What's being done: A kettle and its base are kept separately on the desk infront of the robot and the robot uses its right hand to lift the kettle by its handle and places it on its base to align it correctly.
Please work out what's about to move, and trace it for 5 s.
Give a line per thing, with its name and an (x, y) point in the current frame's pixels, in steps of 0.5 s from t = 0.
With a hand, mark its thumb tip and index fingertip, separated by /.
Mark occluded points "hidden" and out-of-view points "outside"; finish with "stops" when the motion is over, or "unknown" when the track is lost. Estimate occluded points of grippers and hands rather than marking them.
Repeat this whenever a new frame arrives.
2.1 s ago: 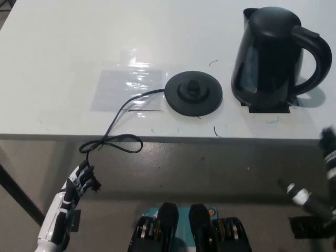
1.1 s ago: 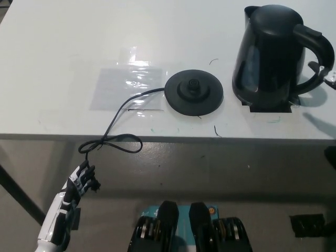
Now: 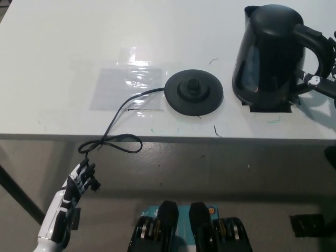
black electric kettle: (275, 57) (277, 58) (280, 60) (278, 47) (264, 22) (232, 23) (204, 35) (200, 46) (201, 50) (208, 54) (205, 58)
left robot hand: (87, 159)/(94, 164) (87, 155)/(94, 160) (85, 153)/(93, 158) (84, 153)/(93, 158) (84, 152)/(93, 157) stops
right robot hand: (297, 72)/(334, 33) (306, 57)/(327, 34) (316, 52)/(323, 35) (318, 40)/(323, 22) (311, 14)/(312, 1) (277, 4)/(277, 0) (240, 12)/(241, 2) (229, 23)/(236, 6) (230, 28)/(238, 6) (240, 37)/(250, 5) (239, 44)/(248, 11)

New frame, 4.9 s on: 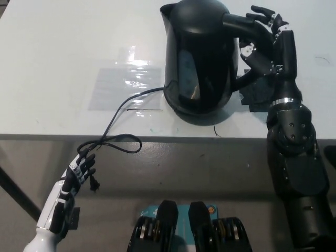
black electric kettle: (207, 56) (198, 58) (197, 50) (205, 51) (210, 53) (205, 55) (199, 57) (198, 58) (196, 57) (198, 57) (201, 59)
right robot hand: (243, 41)/(251, 8) (231, 45)/(239, 15) (229, 35)/(234, 13) (236, 38)/(243, 12) (242, 39)/(248, 12) (237, 41)/(243, 16) (230, 42)/(239, 14) (225, 43)/(253, 5) (220, 45)/(241, 8) (222, 43)/(244, 0) (250, 24)/(275, 0)

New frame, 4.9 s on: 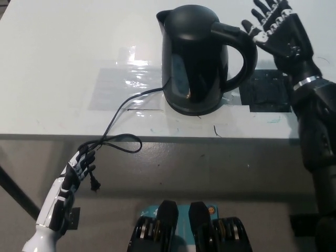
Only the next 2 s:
right robot hand: (244, 22)/(269, 0) (271, 33)/(301, 0) (311, 120)/(335, 81) (294, 185)/(331, 123) (270, 207)/(303, 151)

